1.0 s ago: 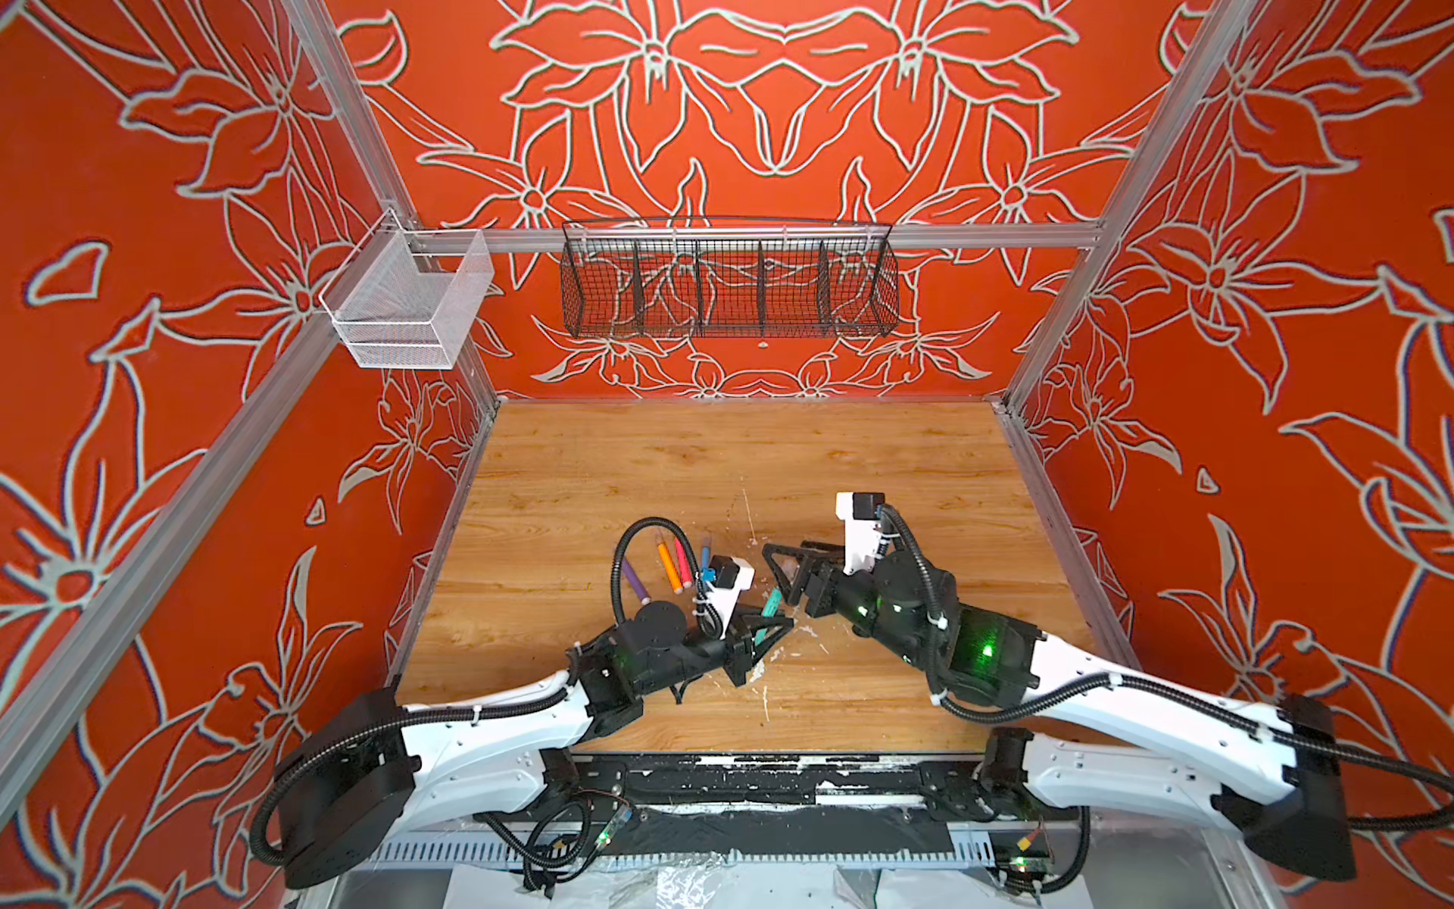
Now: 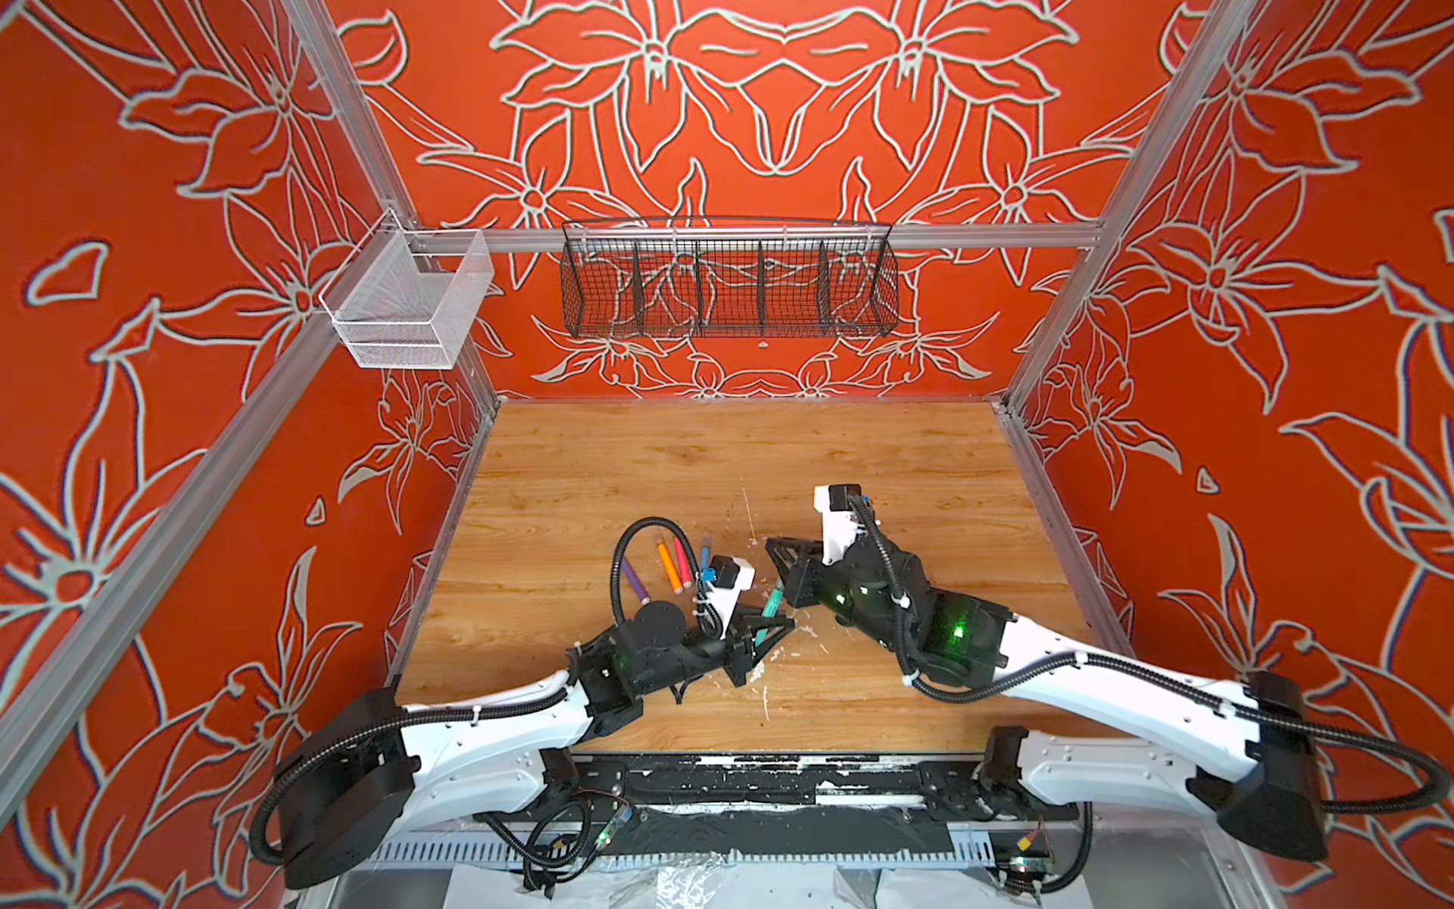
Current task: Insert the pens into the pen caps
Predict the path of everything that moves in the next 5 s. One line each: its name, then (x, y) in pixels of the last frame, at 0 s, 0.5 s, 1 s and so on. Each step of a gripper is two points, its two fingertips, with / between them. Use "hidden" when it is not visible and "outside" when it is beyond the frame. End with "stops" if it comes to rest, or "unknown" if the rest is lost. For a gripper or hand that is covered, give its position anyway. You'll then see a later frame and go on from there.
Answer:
green pen: (768, 614) (769, 601) (771, 588) (770, 576) (763, 566) (747, 579) (738, 586) hidden hidden hidden hidden
left gripper: (761, 616)/(793, 625) (761, 604)/(793, 611) (762, 588)/(794, 597) (762, 573)/(793, 585) (757, 564)/(786, 575) (740, 581)/(767, 587) (739, 597)/(763, 602) (750, 604)/(775, 611) (752, 598)/(779, 605) (718, 585)/(752, 588) (644, 575)/(694, 570)
right gripper: (768, 543)/(784, 584) (772, 531)/(787, 573) (781, 516)/(790, 561) (785, 507)/(789, 552) (779, 502)/(784, 545) (825, 519)/(831, 569) (873, 526)/(915, 561) (896, 528)/(976, 536) stops

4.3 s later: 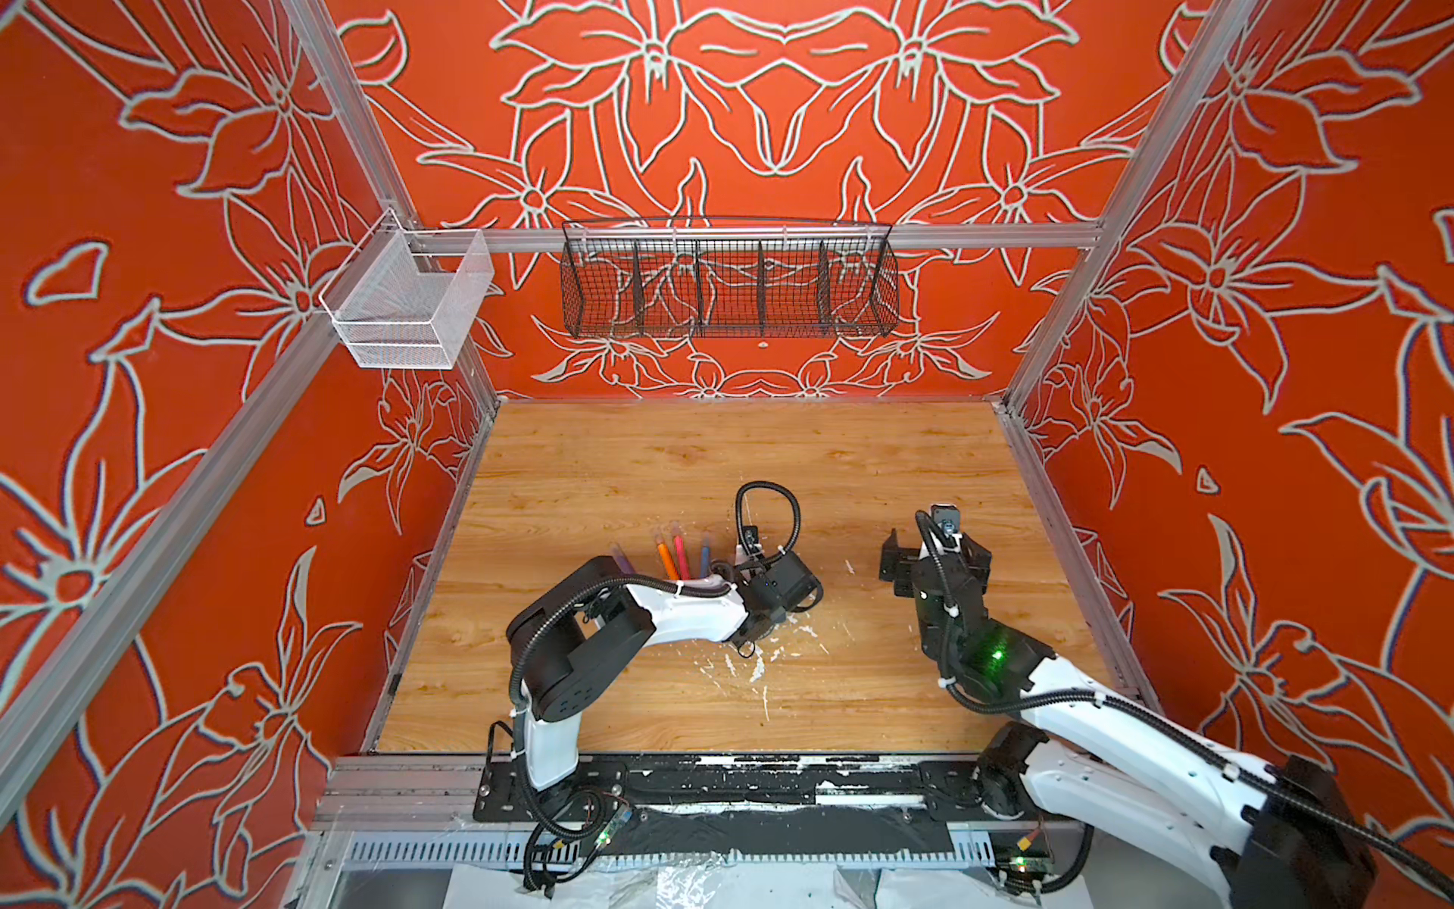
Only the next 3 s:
left gripper: (748, 589)/(775, 595) (673, 579)/(717, 577) (599, 569)/(660, 559) (525, 559)/(602, 541) (523, 568)/(591, 548) (541, 545)/(609, 534) (536, 541)/(607, 532)
right gripper: (891, 532)/(970, 536) (896, 536)/(975, 538) (901, 541)/(981, 539) (906, 545)/(986, 541) (927, 527)/(1000, 534) stops

